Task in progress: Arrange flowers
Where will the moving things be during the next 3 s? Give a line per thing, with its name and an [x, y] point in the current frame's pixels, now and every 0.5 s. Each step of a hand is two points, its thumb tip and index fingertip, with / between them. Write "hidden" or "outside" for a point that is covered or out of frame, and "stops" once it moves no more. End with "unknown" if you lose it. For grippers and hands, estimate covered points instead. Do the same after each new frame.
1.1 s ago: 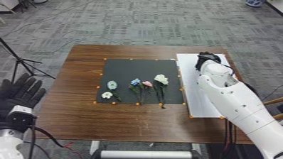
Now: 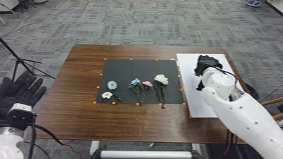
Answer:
left robot hand: [7, 78]/[27, 71] [6, 78]/[26, 71] [5, 77]/[26, 70] [3, 77]/[23, 69] [1, 78]/[18, 68] outside outside
right robot hand: [198, 75]/[196, 72] [189, 81]/[187, 77] [180, 88]/[179, 83] [179, 87]/[174, 78] [183, 81]/[172, 67] [203, 67]/[185, 57] [219, 52]/[198, 43]

